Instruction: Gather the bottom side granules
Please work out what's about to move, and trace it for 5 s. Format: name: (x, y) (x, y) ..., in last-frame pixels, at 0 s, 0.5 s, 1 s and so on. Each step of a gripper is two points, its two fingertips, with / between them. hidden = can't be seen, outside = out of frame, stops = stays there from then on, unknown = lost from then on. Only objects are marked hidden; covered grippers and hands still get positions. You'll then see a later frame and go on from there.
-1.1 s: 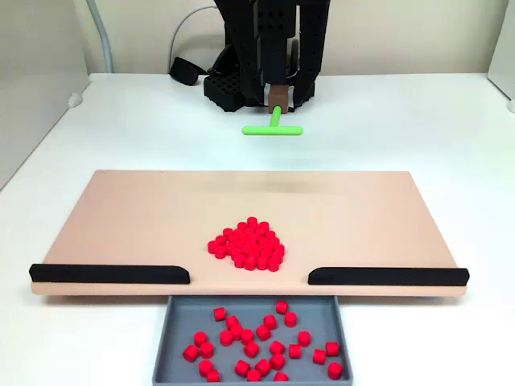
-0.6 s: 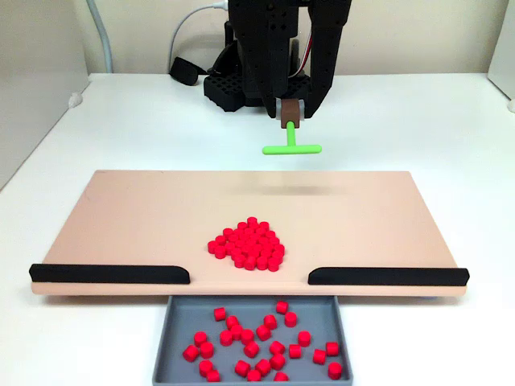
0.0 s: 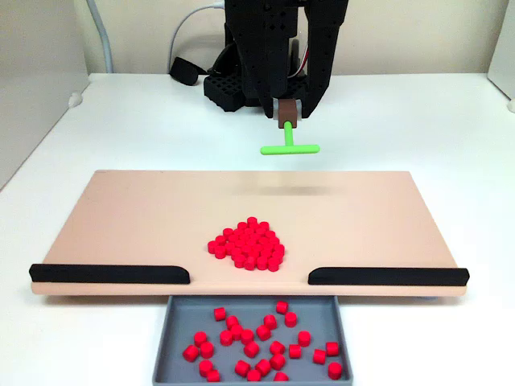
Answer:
green T-shaped pusher with brown handle: (289, 129) (289, 129) (284, 129) (277, 129) (268, 137) (260, 161) (252, 185) (250, 190) (250, 191) (252, 198) (254, 205)
black robot gripper: (270, 118)/(304, 118) (270, 118)/(304, 118) (265, 118)/(299, 118) (259, 118)/(293, 118) (251, 127)/(285, 127) (244, 149)/(277, 149) (236, 171)/(268, 172) (236, 177)/(268, 177) (236, 178)/(268, 179) (236, 184)/(270, 186) (237, 191)/(271, 192)

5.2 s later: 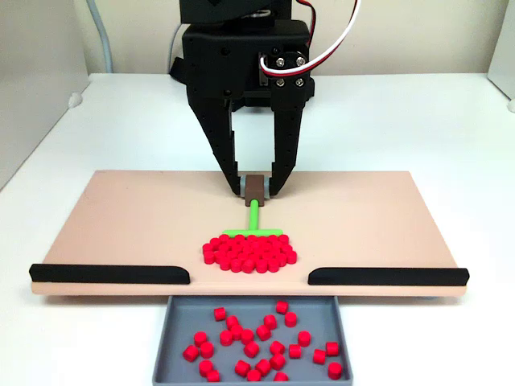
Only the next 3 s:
green T-shaped pusher with brown handle: (254, 208) (255, 211) (256, 214) (260, 176) (263, 138) (263, 129) (262, 127)
black robot gripper: (237, 194)/(272, 195) (238, 197)/(273, 198) (239, 200)/(274, 201) (243, 164)/(278, 165) (247, 128)/(282, 129) (246, 119)/(281, 120) (244, 117)/(279, 118)

